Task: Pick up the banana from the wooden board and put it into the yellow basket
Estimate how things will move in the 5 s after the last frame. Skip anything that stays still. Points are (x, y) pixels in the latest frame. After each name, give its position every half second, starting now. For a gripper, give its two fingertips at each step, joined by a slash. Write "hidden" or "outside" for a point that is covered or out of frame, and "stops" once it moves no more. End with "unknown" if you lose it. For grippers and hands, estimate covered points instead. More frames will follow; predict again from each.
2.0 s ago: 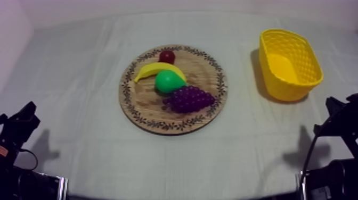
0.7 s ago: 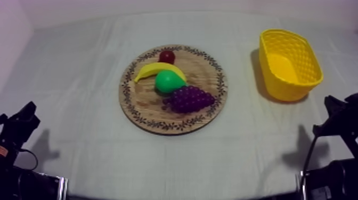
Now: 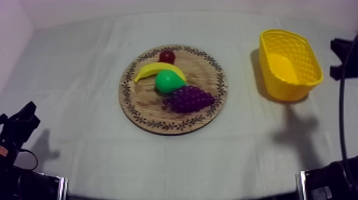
robot's right gripper: (332, 45)/(333, 44) outside outside (242, 0)/outside (194, 29)/(194, 28) (169, 42)/(169, 42) (165, 49)/(170, 26) (163, 47)/(167, 21) (156, 55)/(160, 32) (159, 62)/(162, 41) (160, 69)/(162, 50)

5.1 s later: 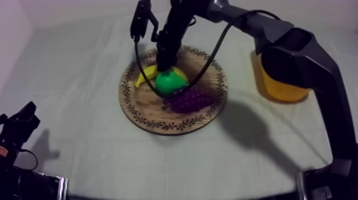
yellow banana: (161, 72) (161, 73) (162, 69) (163, 64) (170, 50) (193, 25) (242, 4) (293, 7) (305, 36) (299, 55) (292, 69)
red cherry: (169, 59) (178, 62) (184, 64) (190, 67) (188, 69) (179, 69) (180, 70) (175, 69) stops
robot's right gripper: (160, 71)/(162, 52) (162, 79)/(163, 60) (163, 79)/(164, 68) (164, 73)/(164, 64) (170, 56)/(171, 46) (193, 30)/(195, 20) (244, 7)/outside (295, 8)/(300, 2) (301, 44)/(307, 40) (293, 53)/(300, 49) (293, 52)/(305, 47)

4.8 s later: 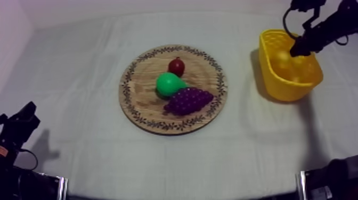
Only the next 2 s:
yellow banana: (294, 66) (290, 73) (287, 78) stops
robot's right gripper: (289, 55)/(299, 50) (309, 43)/(321, 39) (335, 50)/(340, 49) (332, 80)/(334, 79) (322, 102)/(324, 101)

